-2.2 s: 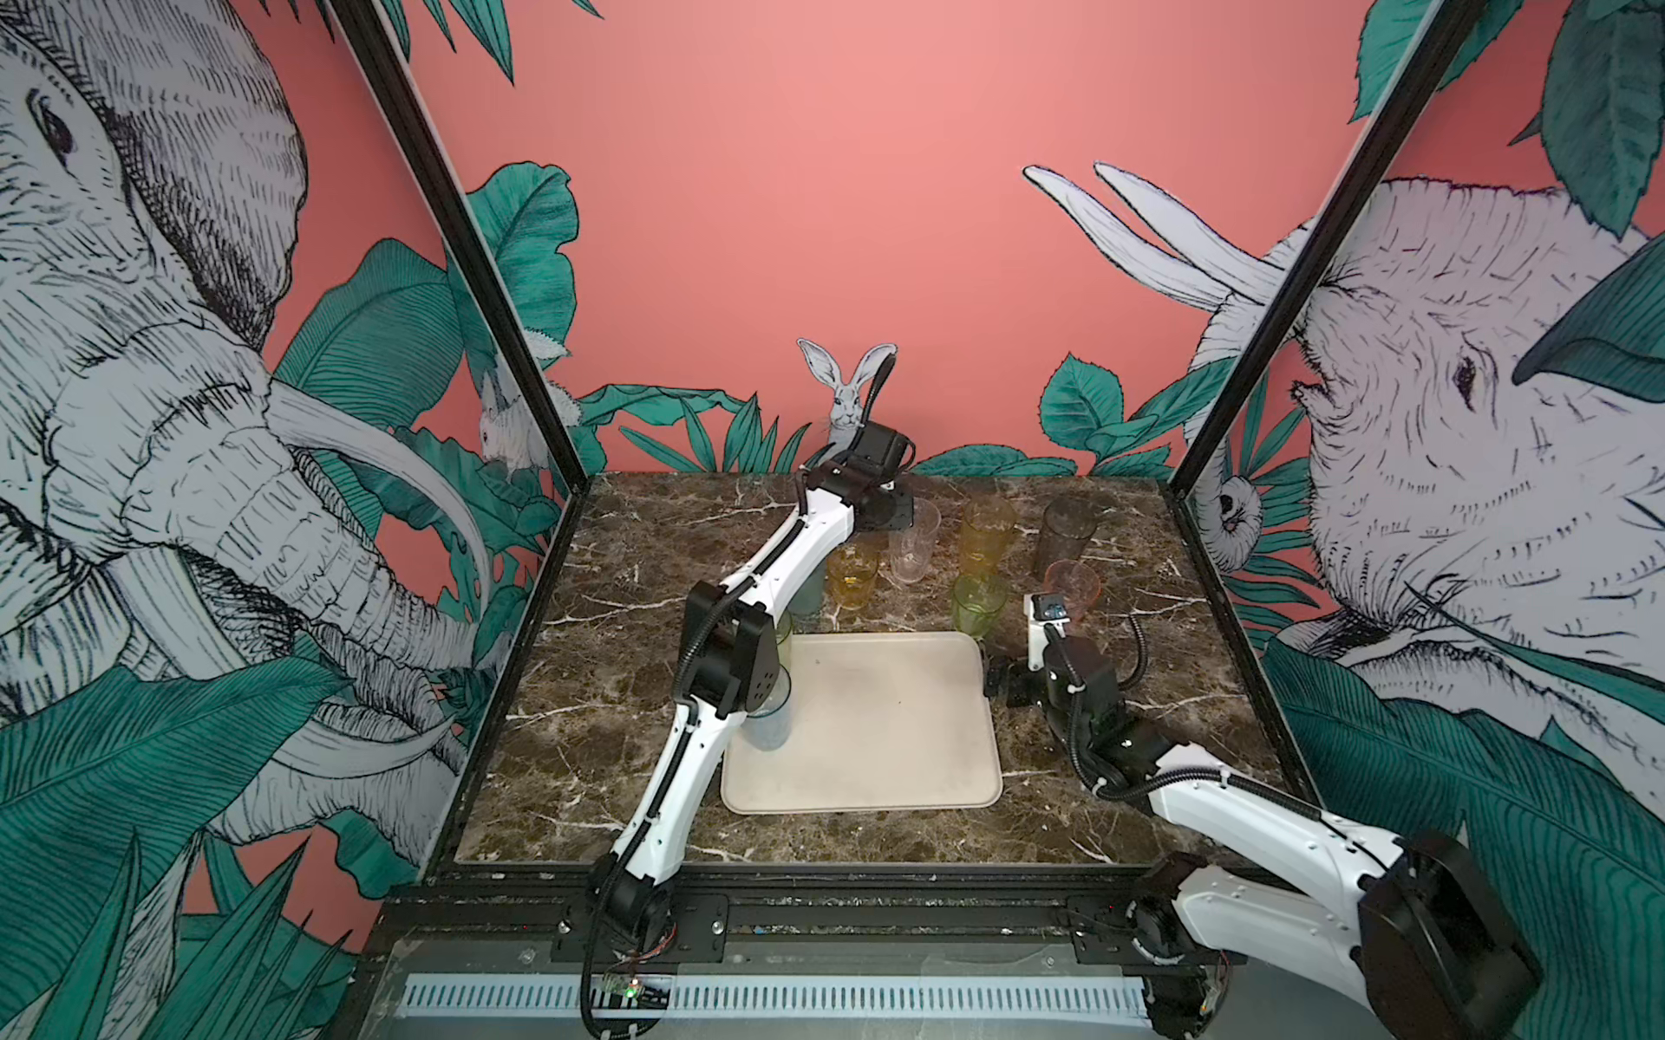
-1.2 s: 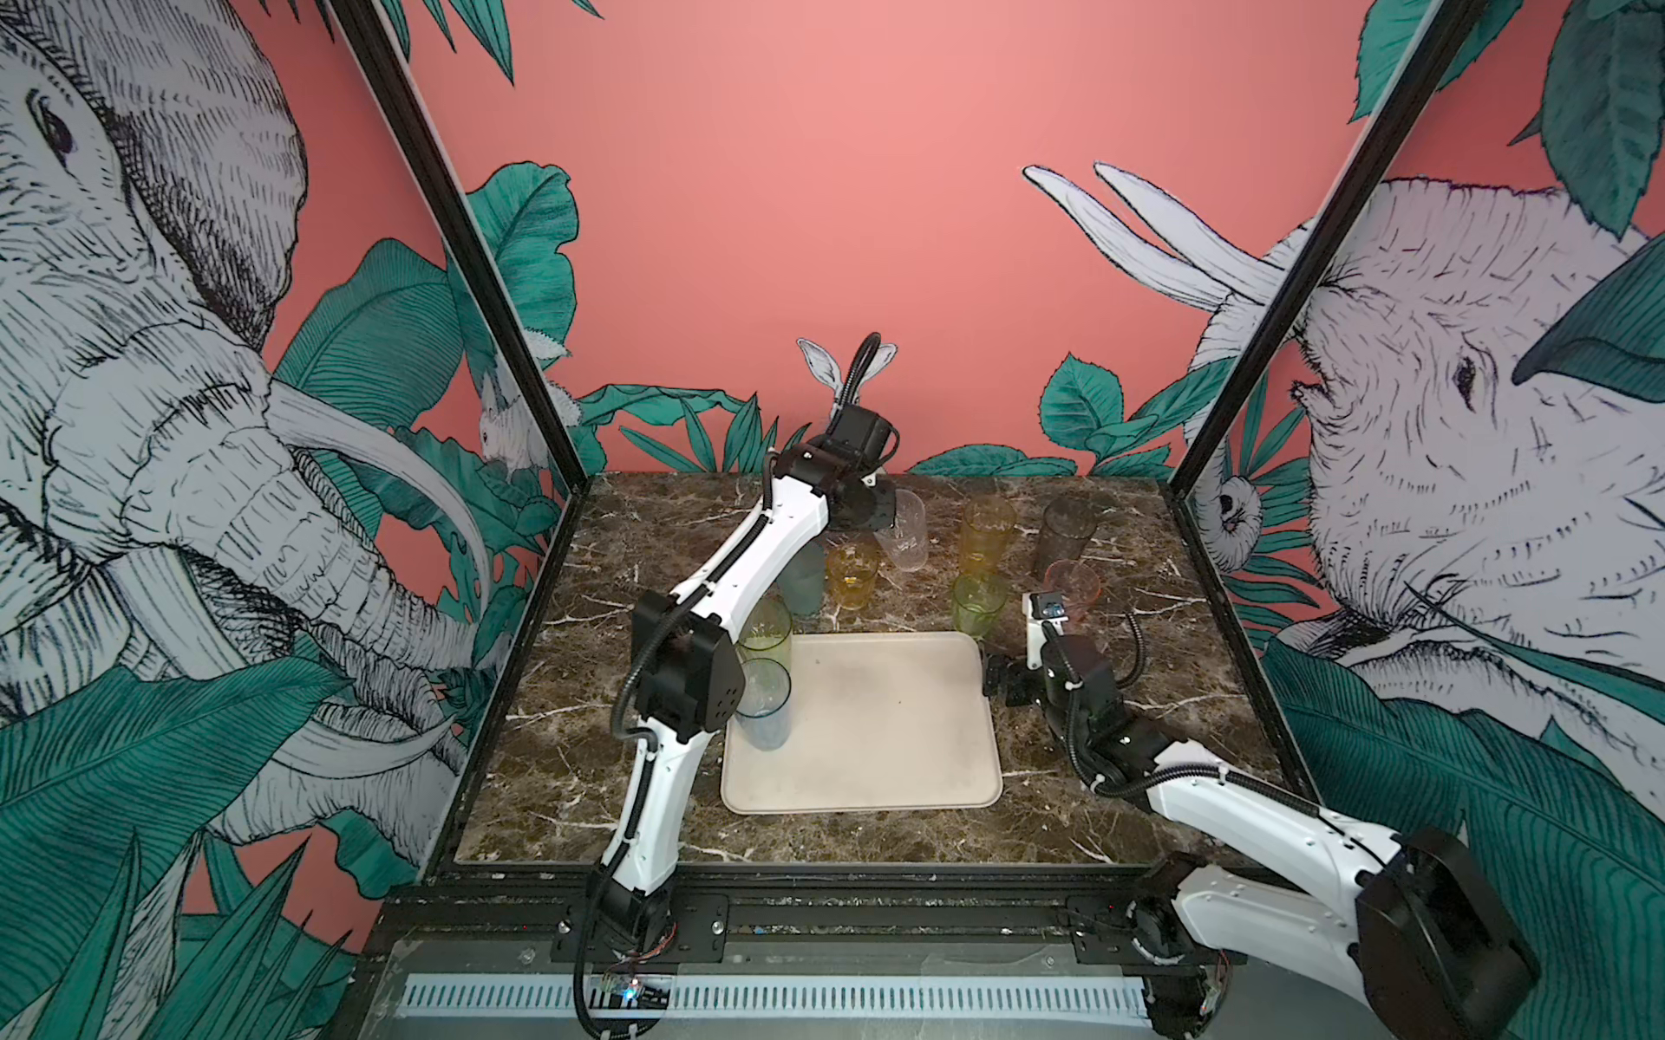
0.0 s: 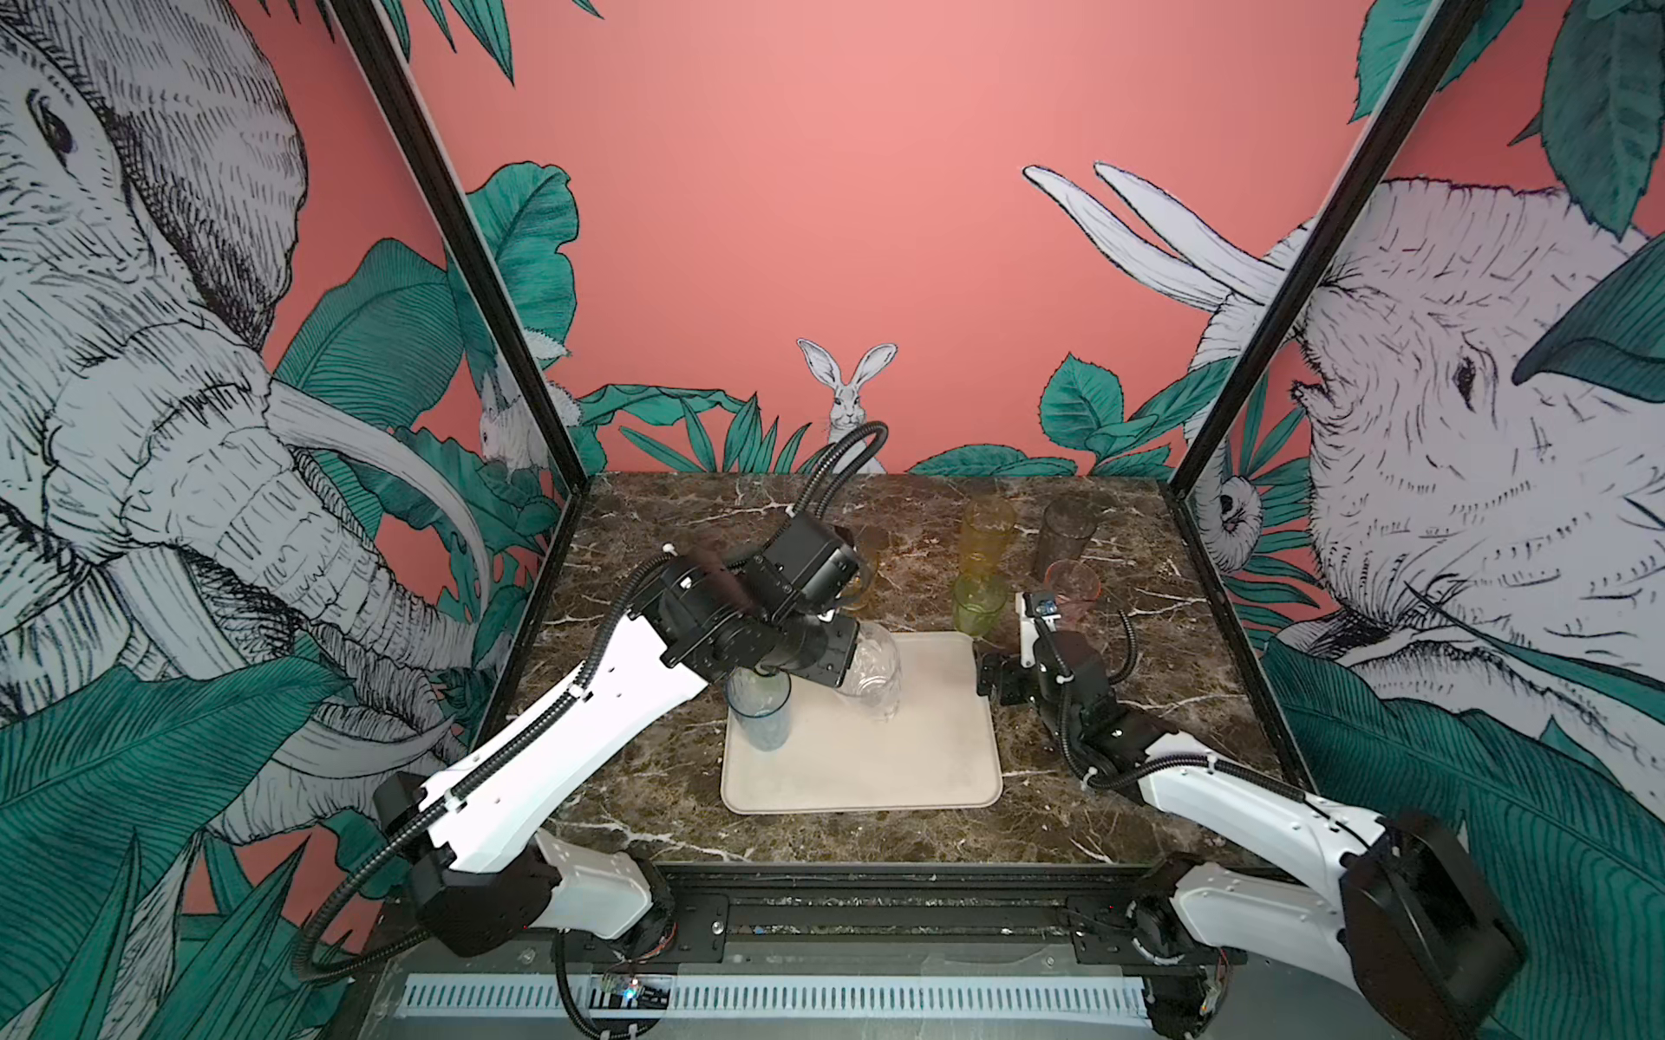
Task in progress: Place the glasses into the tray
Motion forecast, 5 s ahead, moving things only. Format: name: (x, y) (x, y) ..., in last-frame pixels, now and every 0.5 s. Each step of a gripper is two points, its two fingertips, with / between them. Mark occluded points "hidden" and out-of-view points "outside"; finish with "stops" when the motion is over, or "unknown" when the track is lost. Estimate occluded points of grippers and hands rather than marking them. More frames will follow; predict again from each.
clear glass: (869, 668) (830, 746) (791, 758) (774, 767) (760, 775) (756, 770) stops
robot's left gripper: (834, 645)/(838, 646) (798, 720)/(802, 720) (756, 745)/(760, 745) (740, 762)/(743, 762) (731, 763)/(735, 762) (726, 757)/(729, 756) (727, 761)/(731, 760) (719, 764)/(735, 762) (716, 747)/(740, 744) (703, 713)/(741, 709) (672, 653)/(719, 644)

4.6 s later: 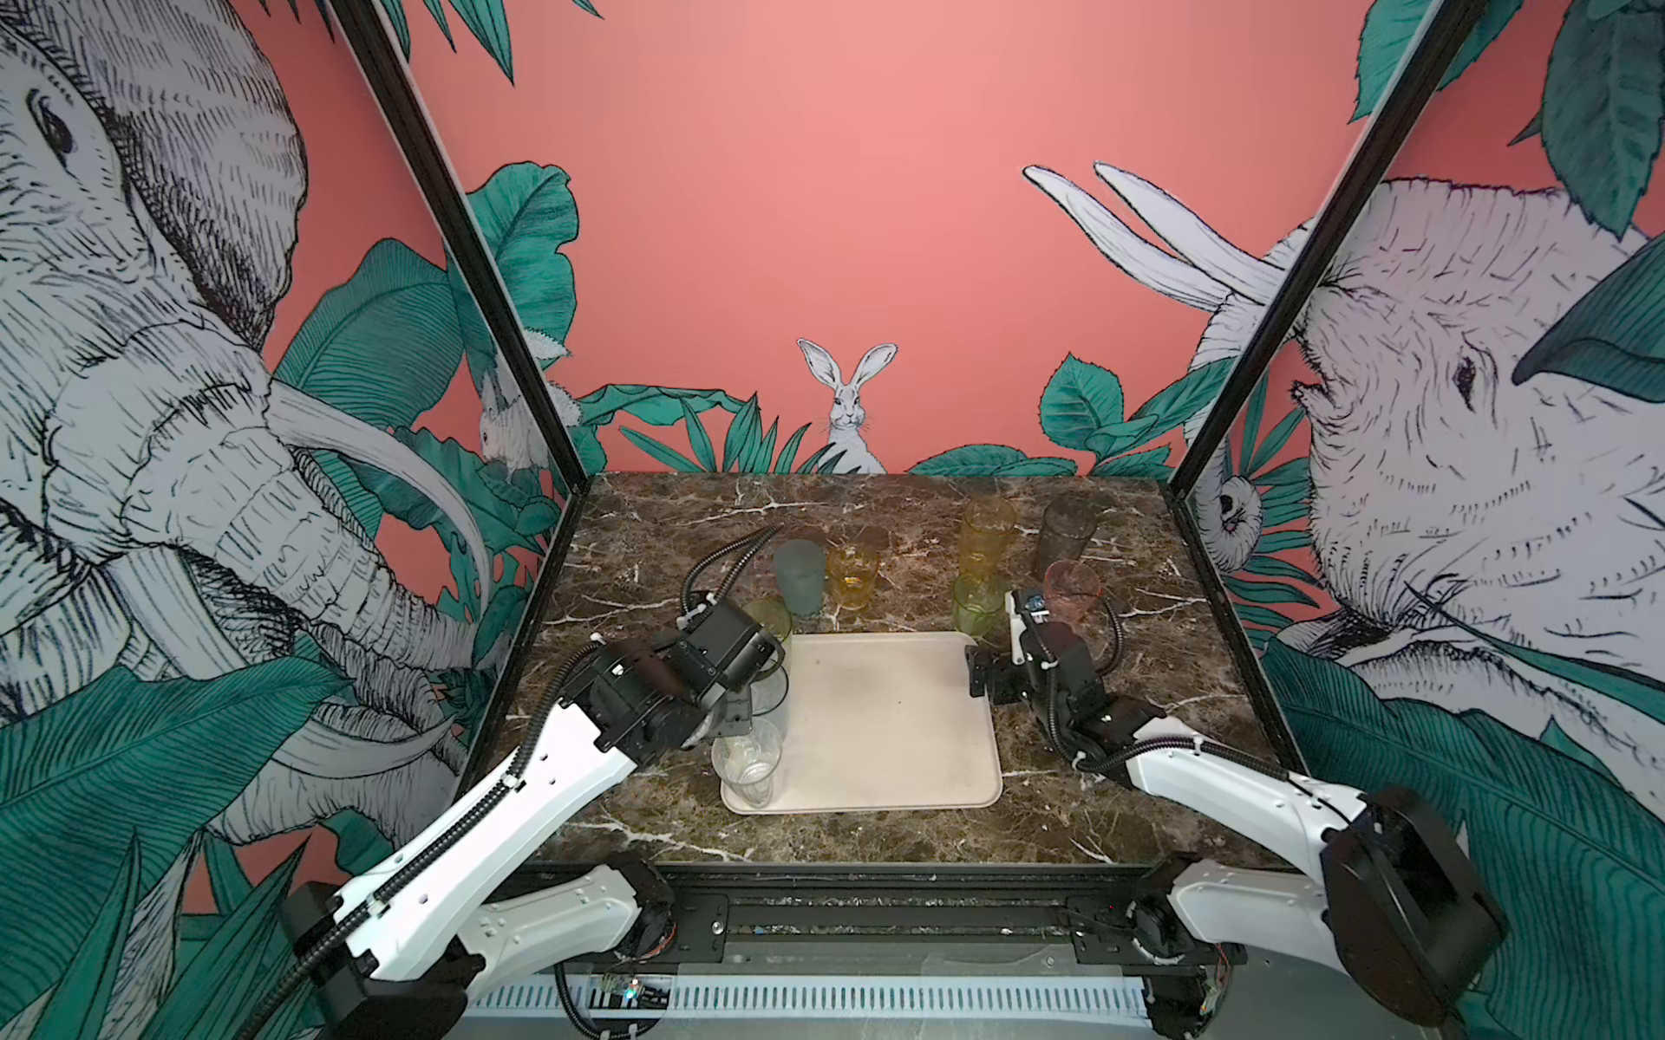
robot's left gripper: (697, 702)/(738, 697) (669, 643)/(716, 633) (658, 646)/(705, 634) (656, 644)/(703, 633) (657, 647)/(704, 636) stops
robot's right gripper: (968, 649)/(1028, 643) (949, 608)/(1006, 600) (910, 562)/(965, 554) (927, 516)/(988, 512) (990, 494)/(1046, 503) (998, 503)/(1040, 515) (1001, 517)/(1034, 526) (1006, 515)/(1023, 520) (1004, 517)/(1014, 520) (1004, 517)/(1008, 518) (1002, 507)/(1005, 508)

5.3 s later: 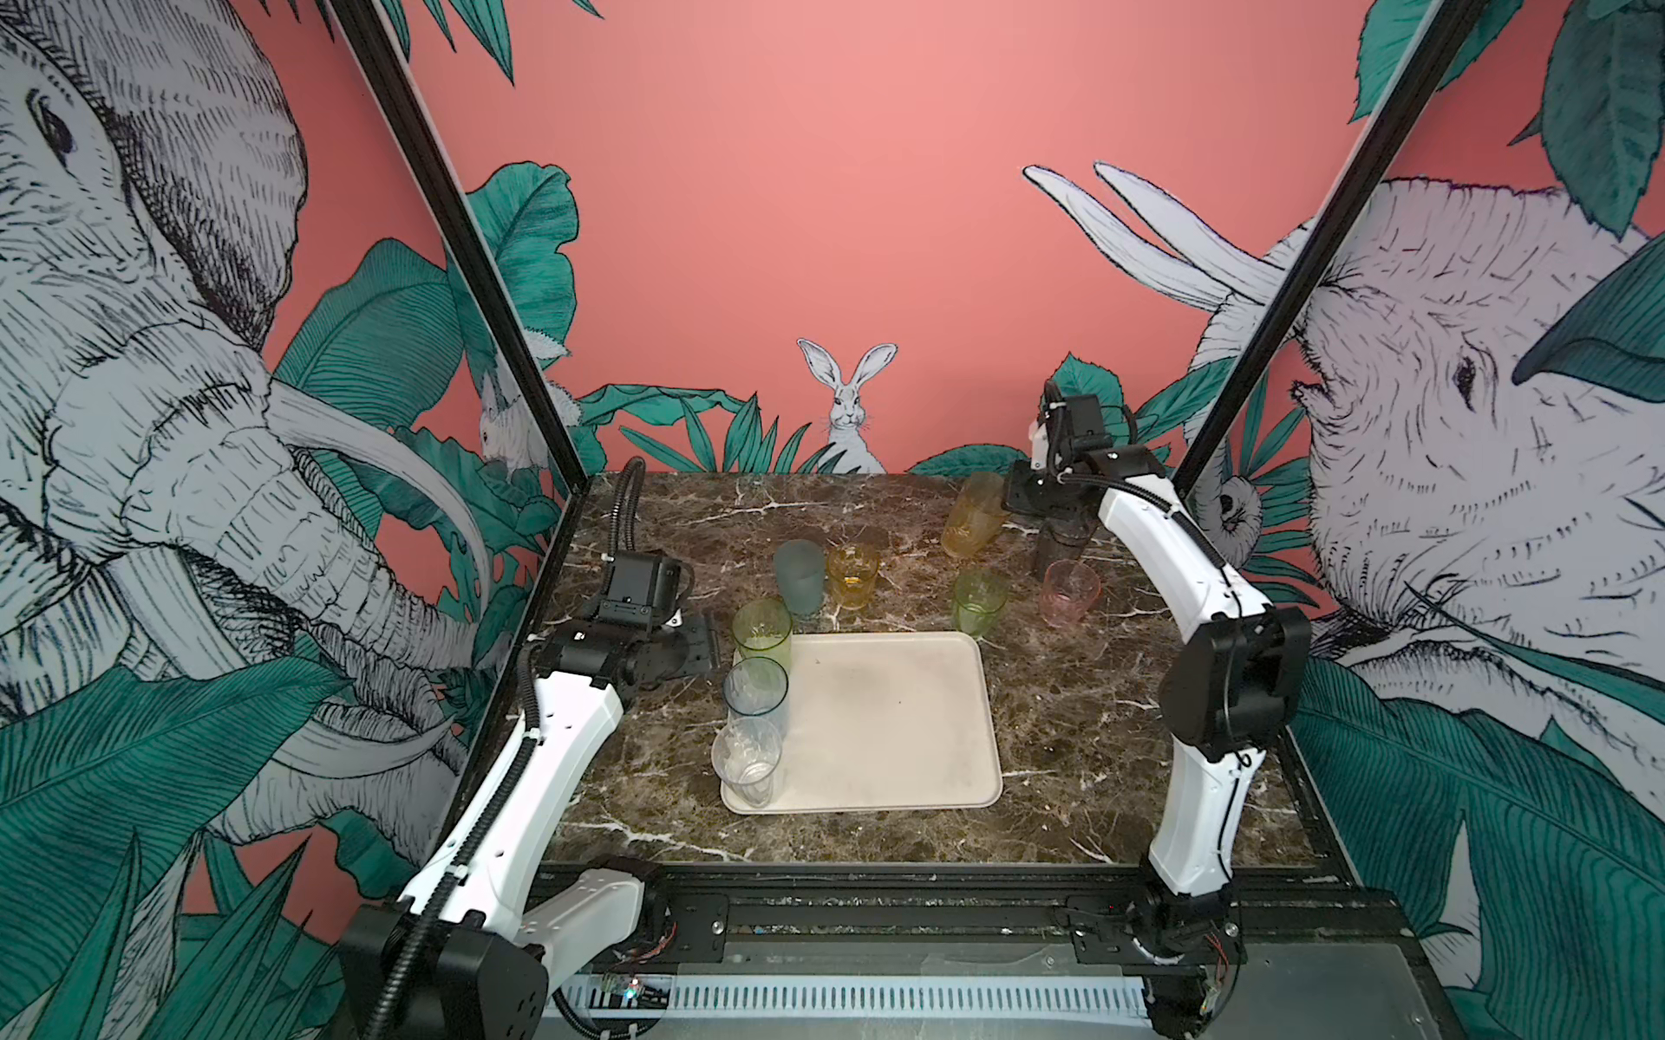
tall amber glass: (976, 515) (962, 537) (931, 584) (895, 620) (877, 640) (870, 642) (865, 638) stops
robot's right gripper: (1006, 498)/(1009, 499) (996, 513)/(1000, 513) (961, 565)/(965, 564) (920, 594)/(923, 593) (897, 616)/(900, 615) (890, 617)/(893, 616) (885, 615)/(888, 614) (884, 604)/(887, 603) (884, 603)/(887, 602) (877, 606)/(893, 600) (858, 566)/(883, 557)

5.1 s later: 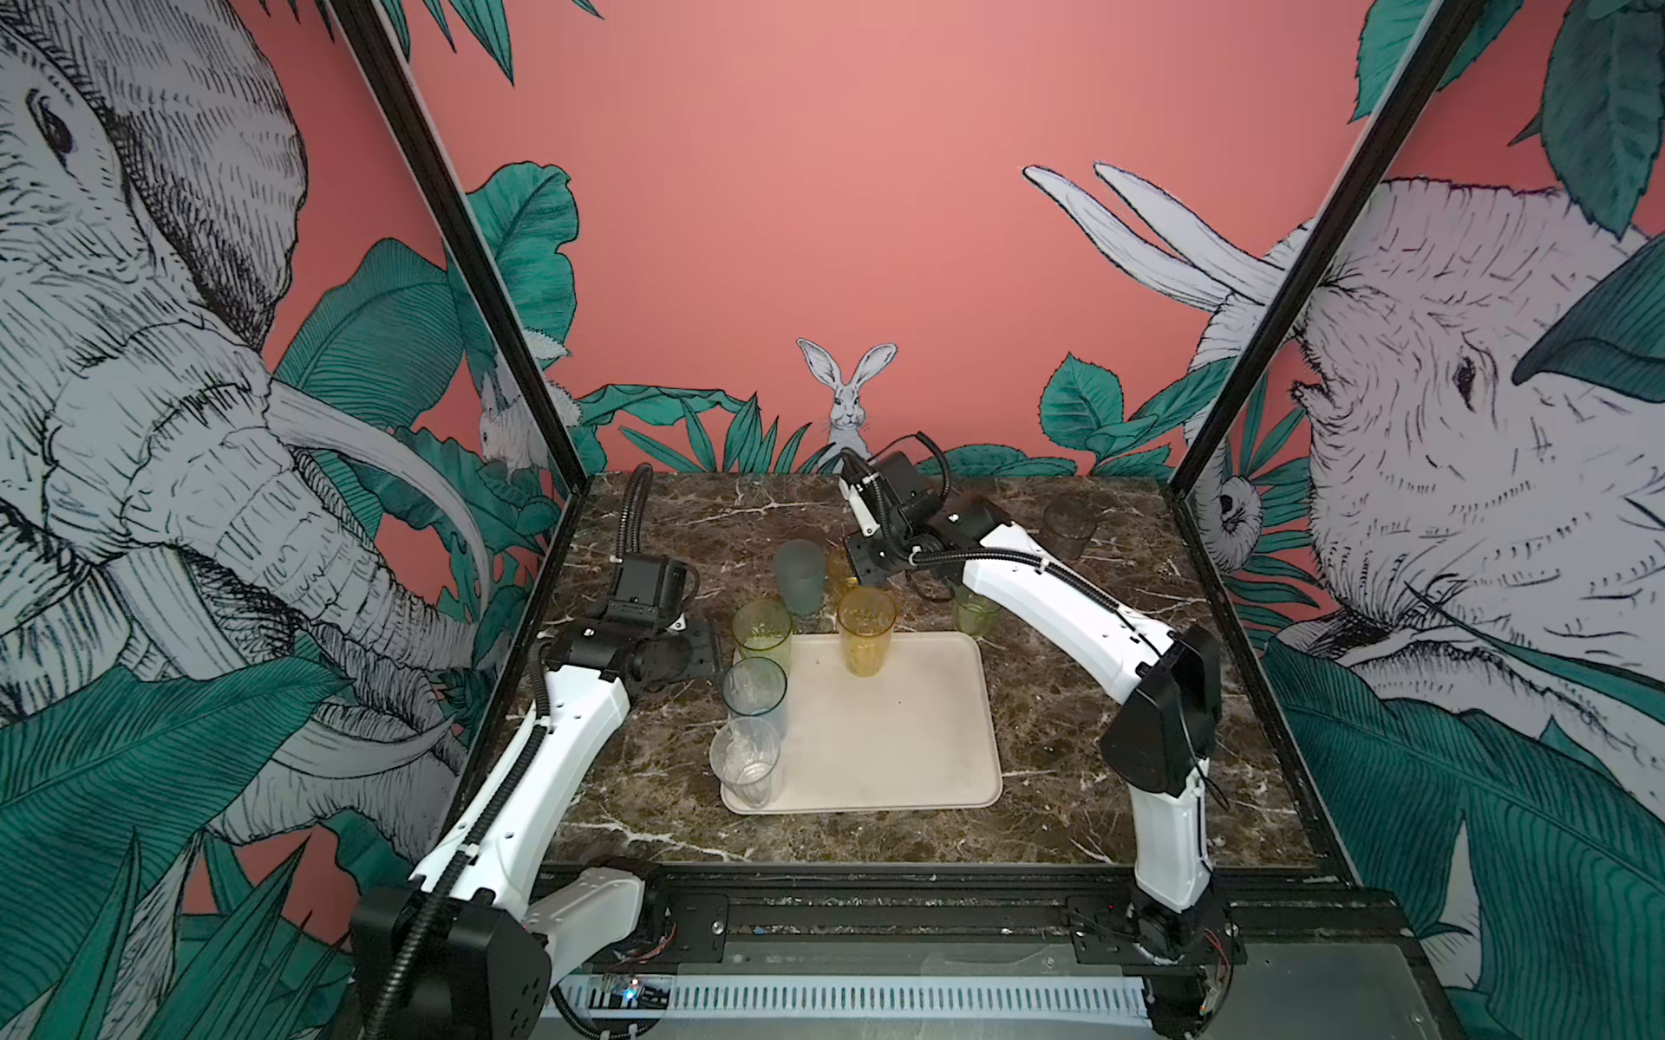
frosted teal glass: (801, 575) (801, 575) (801, 575) (799, 577) (799, 579) (800, 583) (802, 584) (803, 583) (804, 582) (803, 568) (813, 536)
robot's right gripper: (850, 558)/(876, 548) (824, 560)/(847, 549) (811, 556)/(835, 544) (808, 560)/(832, 549) (811, 561)/(834, 551) (815, 560)/(830, 553) (817, 558)/(826, 554) (819, 557)/(823, 555) (819, 555)/(822, 553) (819, 547)/(821, 546) (826, 507)/(829, 506)

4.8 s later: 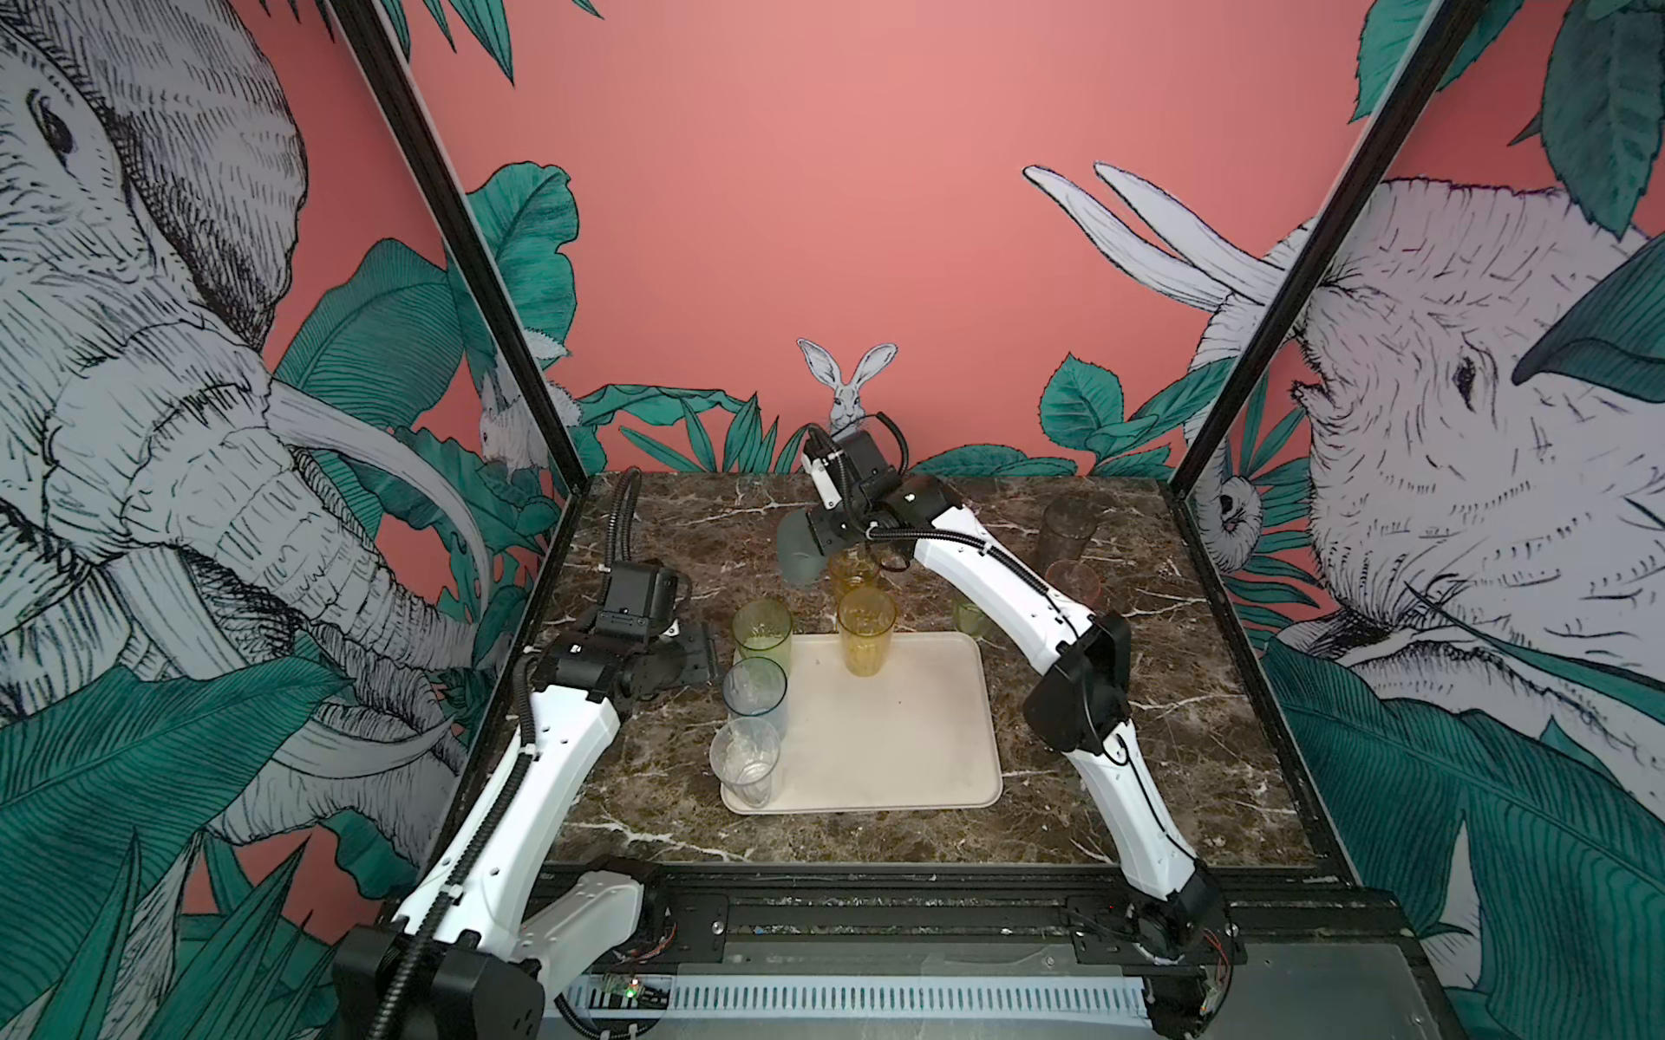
frosted teal glass: (801, 549) (829, 517) (865, 523) (902, 562) (927, 610) (911, 665) (891, 686) (879, 693) stops
robot's right gripper: (821, 523)/(824, 522) (845, 487)/(848, 486) (896, 494)/(899, 493) (927, 536)/(930, 534) (952, 585)/(955, 583) (935, 648)/(938, 646) (907, 665)/(910, 663) (898, 669)/(900, 668) (895, 673)/(897, 672) (887, 668)/(894, 665) (881, 664)/(896, 657)

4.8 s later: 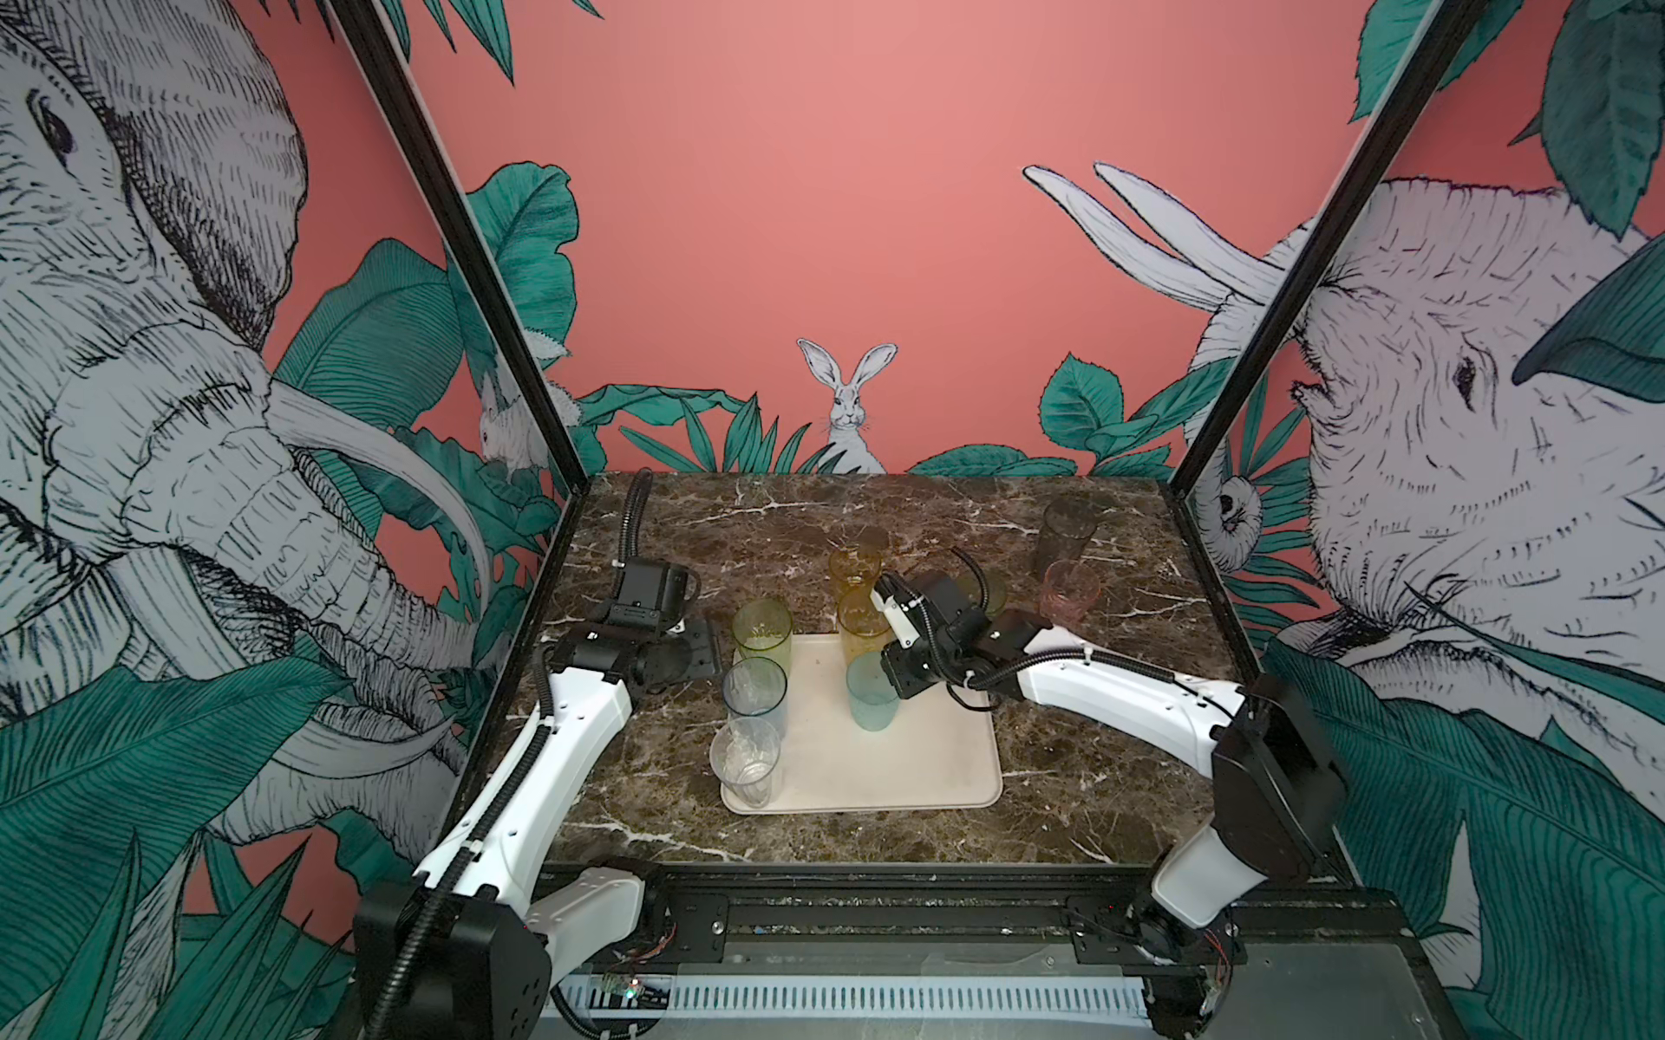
robot's right gripper: (882, 667)/(895, 661) (885, 650)/(904, 641) (905, 588)/(942, 570) (994, 492)/(1039, 489) (1053, 483)/(1095, 489) (1093, 502)/(1131, 515) (1088, 512)/(1120, 525) (1088, 518)/(1111, 528) (1085, 522)/(1100, 529) stops

